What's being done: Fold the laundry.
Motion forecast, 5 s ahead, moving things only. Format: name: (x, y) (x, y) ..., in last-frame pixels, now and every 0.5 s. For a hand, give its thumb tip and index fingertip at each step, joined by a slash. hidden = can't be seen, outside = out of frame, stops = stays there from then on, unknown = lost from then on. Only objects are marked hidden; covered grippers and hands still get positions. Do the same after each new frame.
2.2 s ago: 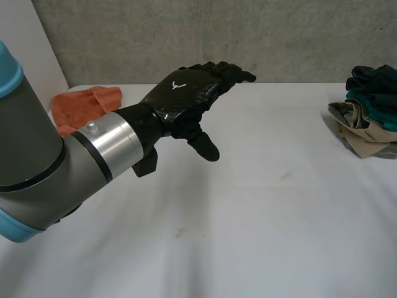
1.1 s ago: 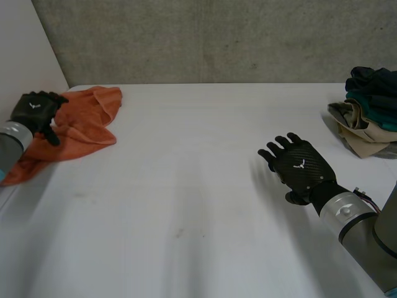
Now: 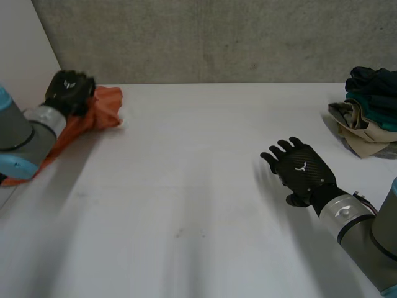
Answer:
orange towel: (65, 128) (201, 174) (231, 185) (228, 182) (214, 171) (185, 167) (165, 163) (155, 138) (136, 129) (142, 141) (143, 136)
left robot hand: (84, 112)/(93, 94) (220, 188)/(243, 155) (242, 206)/(273, 167) (247, 204)/(277, 173) (205, 157)/(226, 129) (140, 130)/(150, 108) (104, 113)/(108, 96) (91, 52)/(92, 34) (78, 24)/(80, 6) (90, 48)/(90, 29) (92, 40)/(92, 22)
right robot hand: (288, 199)/(262, 155) (307, 180)/(291, 130) (316, 182)/(300, 134) (324, 184)/(306, 138) (292, 183)/(277, 145) (262, 152)/(249, 129) (275, 141)/(260, 113) (265, 166)/(258, 133) (273, 135)/(270, 119) (263, 199)/(253, 158) (239, 209)/(231, 171)

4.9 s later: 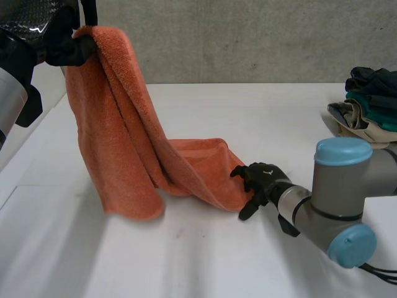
orange towel: (144, 140) (140, 124) (176, 104) (212, 84) (222, 93) (216, 120) (209, 147) (215, 162) (210, 59) (201, 122) (211, 197)
left robot hand: (92, 44)/(92, 26) (89, 25)/(88, 6) (97, 50)/(97, 32) (105, 75)/(106, 58) (106, 99)/(110, 82) (103, 123)/(109, 104) (100, 146)/(109, 127) (63, 137)/(65, 122) (40, 28)/(43, 24) (92, 135)/(94, 121) (51, 230)/(77, 201)
right robot hand: (241, 217)/(231, 174) (232, 176)/(232, 160) (269, 129)/(267, 111) (306, 81)/(302, 62) (318, 86)/(313, 67) (314, 126)/(307, 109) (310, 166)/(302, 151) (344, 156)/(326, 142) (358, 34)/(353, 27) (303, 135)/(293, 120) (334, 228)/(310, 215)

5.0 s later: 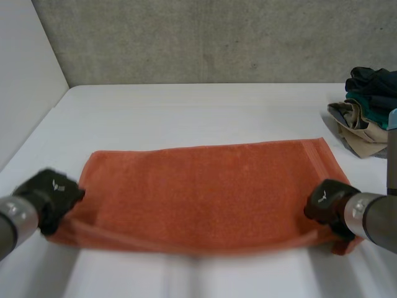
orange towel: (211, 197) (205, 117) (191, 69) (202, 141) (214, 166) (222, 186) (223, 173) (224, 168) (239, 171) (241, 176) (212, 176)
left robot hand: (51, 230)/(77, 201) (83, 83)/(86, 64) (53, 68)/(53, 54) (64, 140)/(65, 125) (56, 190)/(66, 172) (67, 198)/(87, 164) (104, 168)/(116, 123) (120, 165)/(129, 112) (126, 162)/(133, 105) (120, 153)/(126, 94) (128, 158)/(136, 98)
right robot hand: (334, 228)/(310, 215) (323, 79)/(315, 58) (321, 84)/(316, 62) (314, 169)/(309, 149) (365, 201)/(342, 181) (368, 199)/(342, 173) (338, 171)/(320, 131) (342, 182)/(329, 149) (358, 166)/(349, 150) (286, 167)/(269, 147) (213, 205)/(192, 183)

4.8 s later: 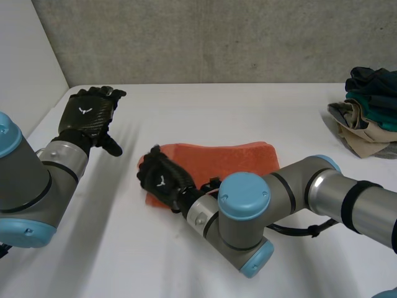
orange towel: (211, 175) (213, 178) (203, 178) (207, 187) (204, 188) (202, 188) (217, 149) (243, 82) (283, 50) (344, 69) (381, 80)
left robot hand: (119, 153)/(125, 94) (142, 165)/(153, 104) (138, 134)/(146, 65) (191, 171)/(205, 110) (199, 169)/(221, 107) (206, 168)/(237, 103) (205, 163)/(239, 96) (198, 155)/(232, 86) (195, 155)/(228, 85) (198, 164)/(232, 96) (200, 170)/(234, 102)
right robot hand: (170, 208)/(142, 185) (277, 200)/(267, 179) (198, 196)/(170, 166) (220, 183)/(208, 121) (222, 202)/(205, 144) (224, 222)/(202, 168) (239, 177)/(220, 133) (262, 89)/(252, 60) (276, 36)/(271, 16) outside outside

